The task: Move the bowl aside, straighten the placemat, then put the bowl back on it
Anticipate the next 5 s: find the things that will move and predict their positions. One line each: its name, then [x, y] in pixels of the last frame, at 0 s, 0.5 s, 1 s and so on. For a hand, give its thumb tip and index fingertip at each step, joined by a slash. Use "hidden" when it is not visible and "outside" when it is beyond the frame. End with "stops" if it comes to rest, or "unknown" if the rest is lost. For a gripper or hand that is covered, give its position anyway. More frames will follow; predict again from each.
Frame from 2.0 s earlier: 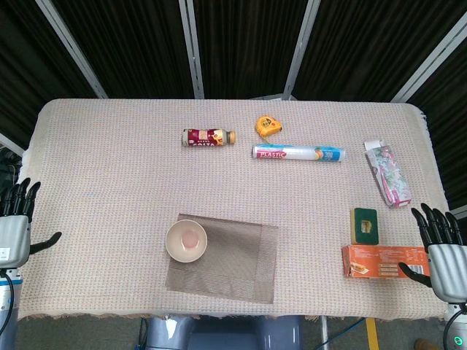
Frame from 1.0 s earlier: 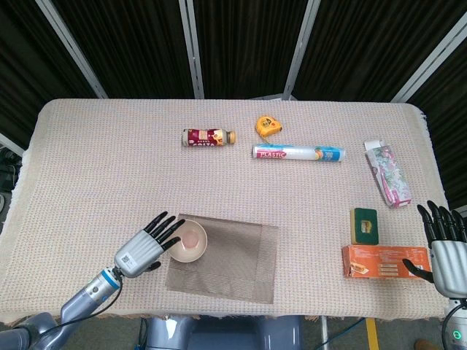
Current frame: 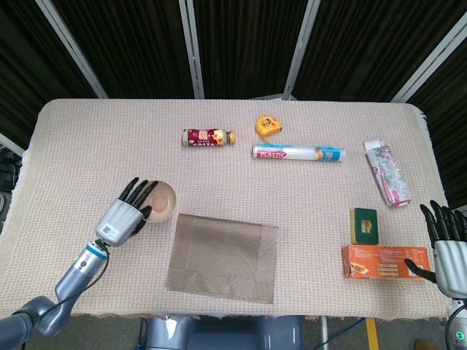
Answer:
beige bowl: [155, 201] [90, 181] [81, 188] stops
left robot hand: [144, 221]/[150, 208] [88, 204]/[87, 189] [97, 222]/[95, 183] [141, 252]/[145, 240] [155, 279]/[160, 270] [161, 283]/[166, 276] [169, 284]/[172, 278] [172, 284]/[174, 280] [174, 284]/[176, 281] [177, 281]/[179, 278] [192, 237]/[194, 233]

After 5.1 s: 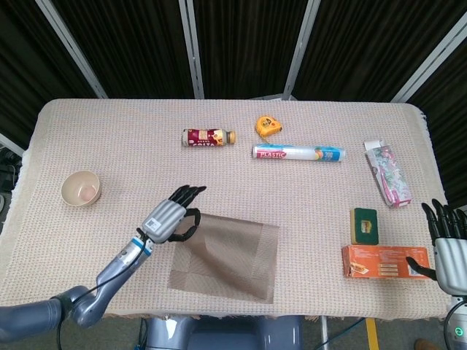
brown woven placemat: [224, 256] [225, 240] [220, 225] [215, 226] [215, 226] [215, 226] [215, 226] [215, 226] [215, 225] [216, 227] [226, 237]
left robot hand: [196, 227]/[197, 224] [191, 177]/[192, 174] [152, 167]/[149, 147] [110, 187]/[101, 139] [73, 210]/[59, 157] [59, 227]/[42, 175] [62, 227]/[46, 175] [61, 227]/[46, 174] [62, 227]/[47, 175] stops
right robot hand: [407, 258]/[423, 204] [410, 256]/[427, 202] [405, 258]/[418, 204] [380, 260]/[380, 209] [335, 267]/[311, 221] [300, 282]/[266, 247] [284, 284]/[249, 253] [276, 283]/[240, 254] [271, 280]/[240, 253] [267, 275]/[253, 262] [277, 276]/[269, 269]

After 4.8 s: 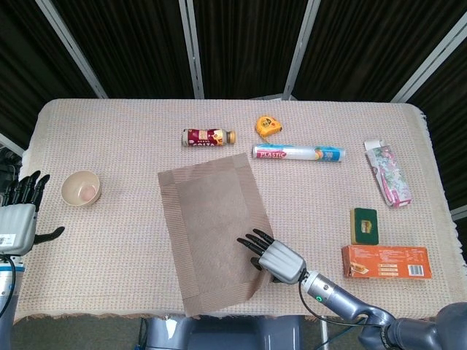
brown woven placemat: [220, 233] [235, 244] [259, 228] [266, 212] stops
left robot hand: [63, 228]/[49, 176] [65, 231]/[51, 179] [67, 232]/[55, 180] [67, 232]/[55, 179] [77, 231]/[69, 180] [109, 231]/[114, 183] [143, 226]/[155, 191] [170, 229]/[186, 201] [180, 233]/[198, 207] [187, 233]/[204, 210] [191, 233]/[204, 216]
right robot hand: [269, 276]/[260, 269] [290, 276]/[284, 270] [317, 237]/[312, 233] [315, 208]/[305, 198] [336, 204]/[310, 168] [373, 230]/[376, 181] [379, 250]/[389, 197] [379, 251]/[391, 199] [382, 249]/[395, 197] stops

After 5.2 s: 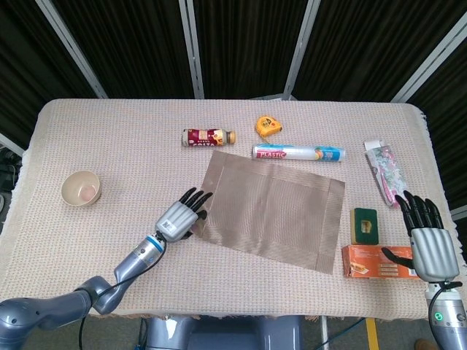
brown woven placemat: [267, 211] [268, 217] [264, 229] [252, 237] [235, 241] [223, 247] [218, 250] stops
left robot hand: [192, 233]/[204, 218] [205, 241]/[208, 237] [211, 267]/[213, 265] [193, 277]/[196, 274] [166, 271]/[169, 268] [153, 281]/[156, 278] [146, 285]/[150, 283] [139, 292]/[152, 281] [127, 285]/[148, 253] [95, 245]/[107, 202] [76, 218]/[80, 185]
right robot hand: [383, 249]/[396, 196] [383, 250]/[396, 197] [381, 251]/[394, 198] [379, 253]/[391, 200] [377, 254]/[388, 201] [377, 255]/[388, 202] stops

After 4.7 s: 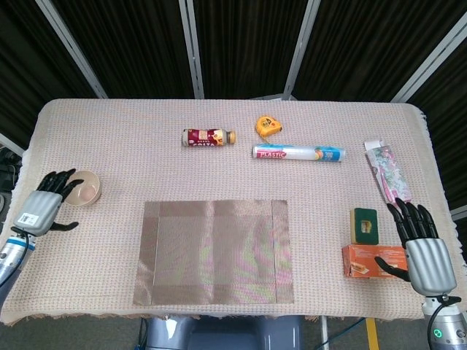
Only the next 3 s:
beige bowl: [81, 188] [81, 188] [84, 188] [113, 191] [172, 209] [217, 238] [207, 245]
left robot hand: [77, 224]/[82, 181] [75, 214]/[78, 187] [76, 205]/[78, 192] [100, 203]/[103, 197] [155, 219]/[159, 215] [199, 245]/[207, 236] [188, 256]/[212, 218]
right robot hand: [377, 258]/[388, 205] [376, 258]/[387, 204] [375, 257]/[387, 204] [377, 257]/[388, 204] [380, 256]/[393, 202] [383, 255]/[398, 201] [382, 255]/[397, 201]

